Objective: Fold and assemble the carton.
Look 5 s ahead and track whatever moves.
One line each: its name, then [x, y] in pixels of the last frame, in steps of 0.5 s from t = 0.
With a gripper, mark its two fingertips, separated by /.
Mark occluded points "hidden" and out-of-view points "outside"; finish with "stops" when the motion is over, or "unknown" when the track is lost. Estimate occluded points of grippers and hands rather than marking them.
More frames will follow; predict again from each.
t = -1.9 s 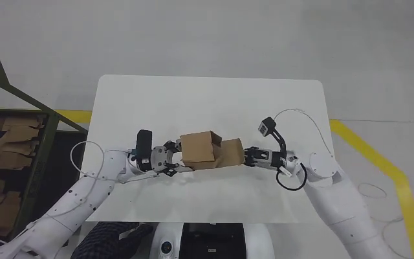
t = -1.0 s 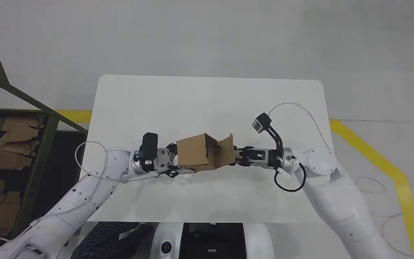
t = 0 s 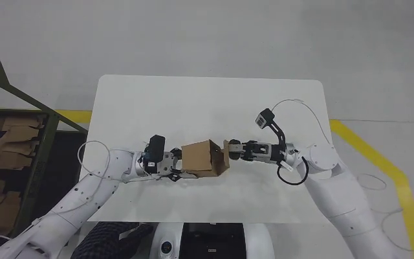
robot's right gripper: [226, 147]/[226, 147] [226, 144]/[226, 144] [244, 133]/[244, 133] [224, 143]/[224, 143] [206, 159]/[207, 159] [230, 138]/[230, 138] [246, 151]/[246, 151] [227, 155]/[227, 155] [222, 154]/[222, 154] [225, 155]/[225, 155] [223, 159]/[223, 159]

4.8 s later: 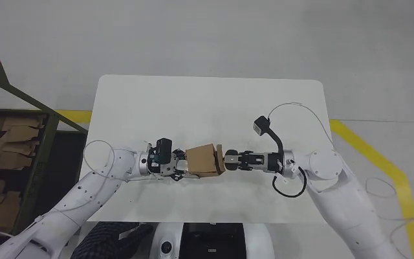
robot's right gripper: [223, 159]/[223, 159] [222, 159]/[223, 160] [226, 155]/[227, 156] [244, 143]/[244, 145] [244, 153]/[244, 156] [234, 157]/[233, 159] [226, 157]/[226, 159] [226, 156]/[225, 158] [223, 156]/[223, 157] [219, 156]/[219, 157] [213, 156]/[214, 157]

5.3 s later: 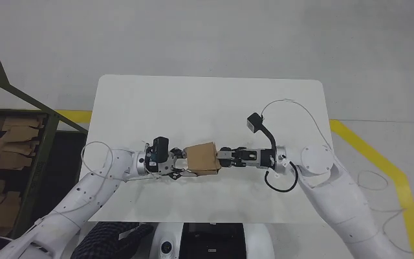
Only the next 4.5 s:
robot's left gripper: [198, 152]/[198, 174] [197, 151]/[197, 173] [197, 151]/[197, 173] [198, 151]/[198, 173] [194, 150]/[195, 171] [192, 145]/[194, 170] [180, 133]/[184, 169] [143, 103]/[158, 137] [123, 92]/[142, 117] [119, 93]/[138, 115]
robot's right gripper: [216, 154]/[218, 156] [220, 162]/[220, 163] [216, 164]/[216, 164] [217, 161]/[217, 162] [227, 158]/[227, 158] [228, 156]/[228, 156] [228, 152]/[228, 153] [257, 114]/[257, 116] [285, 99]/[299, 102] [294, 96]/[319, 98]

